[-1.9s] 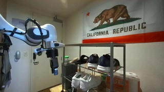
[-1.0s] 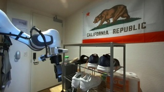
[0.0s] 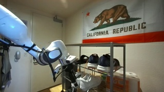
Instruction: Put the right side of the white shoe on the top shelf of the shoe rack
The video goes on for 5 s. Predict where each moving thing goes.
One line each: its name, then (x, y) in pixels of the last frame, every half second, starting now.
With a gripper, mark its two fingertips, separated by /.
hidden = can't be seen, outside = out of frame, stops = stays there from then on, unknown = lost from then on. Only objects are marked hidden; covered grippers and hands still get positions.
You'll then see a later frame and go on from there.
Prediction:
white sneaker: (90, 82) (90, 82) (90, 82) (90, 82) (90, 82) (90, 82) (90, 82) (89, 83) (87, 84) (85, 84) (79, 86)
gripper: (77, 85)/(76, 79) (82, 82)/(81, 76) (85, 81)/(84, 76) (87, 82)/(85, 77) (88, 85)/(86, 80) (89, 87)/(88, 83) (89, 86)/(89, 85) (89, 86)/(89, 85) (88, 86)/(88, 86) (83, 89)/(83, 89) outside

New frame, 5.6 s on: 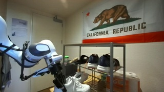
white sneaker: (71, 87) (66, 83) (59, 76) (60, 63) (60, 49) (60, 36) (67, 26) (81, 28) (89, 35) (92, 36) (92, 35)
gripper: (66, 91)/(66, 91) (60, 86)/(61, 86) (54, 75)/(55, 75) (56, 57)/(56, 58) (56, 42)/(56, 42) (55, 28)/(56, 29) (61, 17)/(62, 17) (79, 22)/(79, 23) (88, 31)/(88, 31) (90, 33)/(90, 33) (90, 33)/(90, 34)

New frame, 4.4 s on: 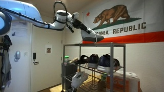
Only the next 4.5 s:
gripper: (90, 33)/(90, 33) (90, 33)/(90, 33) (90, 36)/(90, 36) (89, 34)/(89, 35) (85, 31)/(87, 33) (80, 25)/(83, 29) (72, 23)/(77, 28) (65, 21)/(70, 29) (64, 26)/(66, 34) (66, 38)/(66, 44)

